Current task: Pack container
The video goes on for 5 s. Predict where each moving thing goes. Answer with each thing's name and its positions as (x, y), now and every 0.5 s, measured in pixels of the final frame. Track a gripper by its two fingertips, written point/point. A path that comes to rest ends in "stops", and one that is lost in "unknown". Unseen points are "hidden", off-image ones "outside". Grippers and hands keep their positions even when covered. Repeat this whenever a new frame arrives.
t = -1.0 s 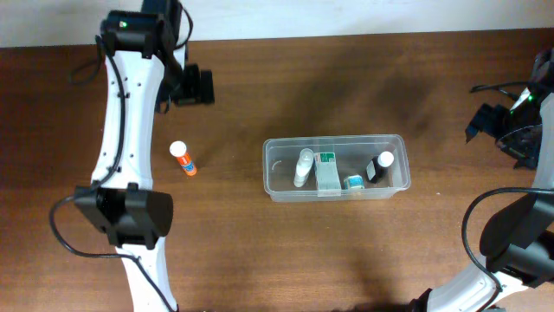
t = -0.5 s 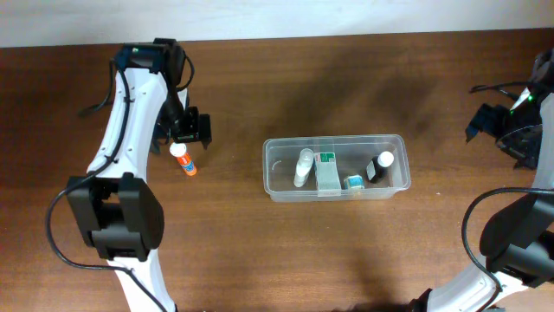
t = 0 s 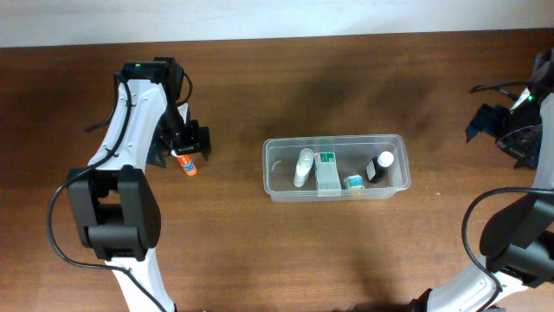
orange tube with white cap: (183, 158) (184, 155) (185, 153) (213, 129) (258, 126) (275, 143) (273, 153) (274, 159) stops
robot's left gripper: (168, 167)/(207, 160) (178, 160)/(199, 156) (182, 159)/(193, 157) (183, 129)/(193, 127) (274, 131)/(285, 134) (264, 142)/(275, 145) (264, 153)/(276, 156) (266, 147)/(281, 151) (246, 139)/(280, 146) (179, 116)/(230, 118) (192, 115)/(237, 129)

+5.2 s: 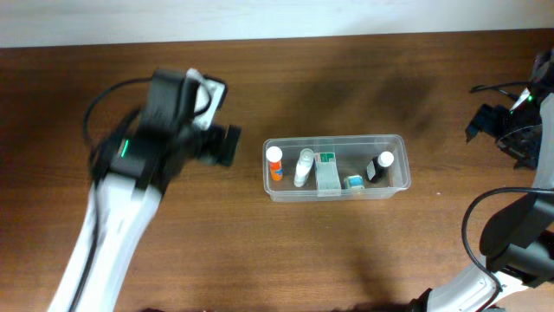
robot's left gripper: (187, 124)/(233, 138) (149, 179)/(198, 185) (142, 192)/(192, 195) (146, 199)/(193, 200) stops
robot's right gripper: (468, 140)/(510, 164) (469, 140)/(510, 164) (468, 140)/(510, 164) (469, 140)/(510, 164) (468, 140)/(510, 164) (469, 140)/(510, 164) (483, 95)/(535, 119) (438, 172)/(489, 186) (412, 192)/(458, 199) (399, 190)/(444, 191) (390, 189)/(435, 187)

